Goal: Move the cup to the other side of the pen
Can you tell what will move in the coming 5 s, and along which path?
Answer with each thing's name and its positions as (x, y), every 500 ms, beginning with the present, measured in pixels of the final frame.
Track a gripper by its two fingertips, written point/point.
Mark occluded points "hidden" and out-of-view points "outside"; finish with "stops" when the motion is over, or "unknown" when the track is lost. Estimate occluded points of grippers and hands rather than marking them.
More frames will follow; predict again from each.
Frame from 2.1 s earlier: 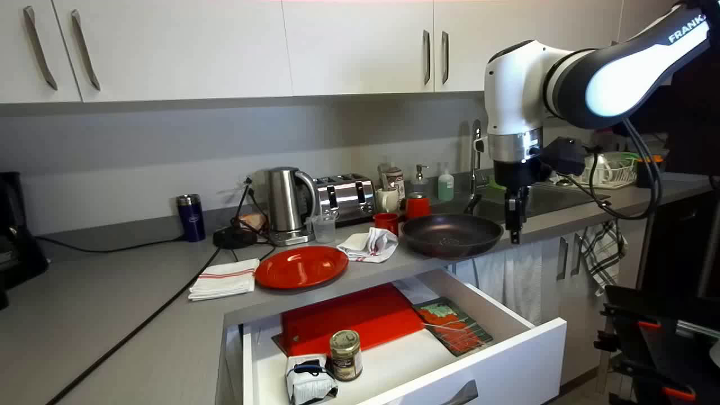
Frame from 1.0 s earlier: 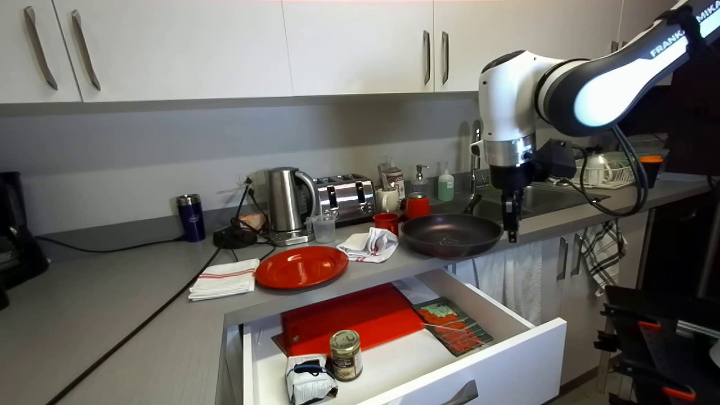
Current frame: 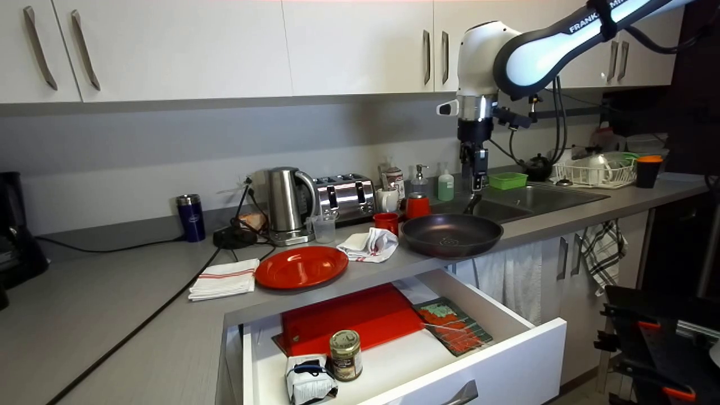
gripper: (465, 178)/(474, 190) (461, 181)/(480, 189) (454, 175)/(471, 182) (424, 179)/(438, 186) (415, 181)/(429, 189) (414, 187)/(428, 195) (407, 198)/(421, 207) (407, 180)/(419, 189) (409, 173)/(421, 183) (408, 173)/(420, 183) (403, 183)/(415, 193)

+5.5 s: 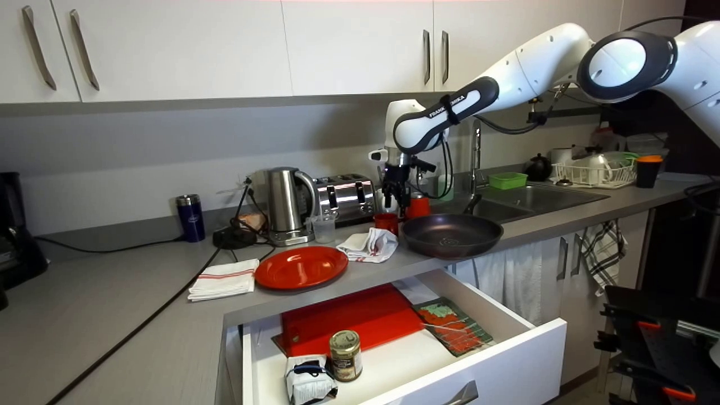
gripper: (389, 209)/(401, 218) (391, 198)/(401, 207) (397, 203)/(406, 211) (400, 210)/(409, 217) (401, 213)/(411, 221) (400, 216)/(414, 223) (397, 213)/(416, 220) (393, 214)/(414, 220) (398, 221)/(412, 224) (403, 223)/(405, 223) (399, 218)/(401, 219)

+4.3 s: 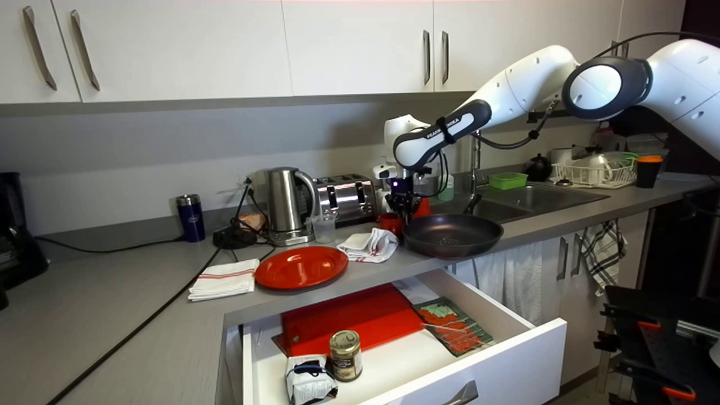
red mug: (391, 225) (390, 224) (384, 215) (385, 195) (399, 191) (417, 201) (429, 201) (442, 201) (457, 203) (472, 207) (487, 209)
gripper: (402, 223)/(409, 225) (402, 221)/(404, 222) (393, 210)/(395, 211) (393, 190)/(394, 191) (406, 187)/(407, 187) (422, 197)/(422, 198) (432, 195)/(432, 195) (442, 193)/(442, 193) (458, 196)/(458, 196) (471, 201)/(470, 201) (486, 199)/(484, 199)

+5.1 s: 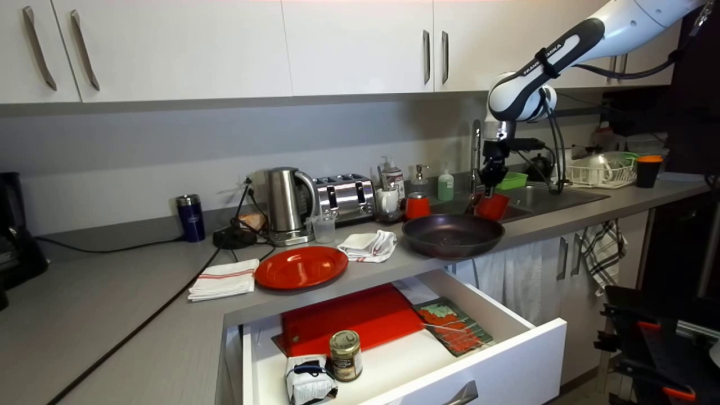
red mug: (491, 207) (503, 207) (504, 209) (502, 210) (501, 210) (503, 207) (508, 202) (515, 204) (518, 211) stops
gripper: (490, 198)/(489, 198) (502, 196)/(500, 196) (502, 202)/(501, 202) (498, 201)/(497, 201) (498, 201)/(496, 201) (500, 202)/(498, 202) (504, 193)/(502, 193) (509, 199)/(507, 200) (512, 206)/(510, 206) stops

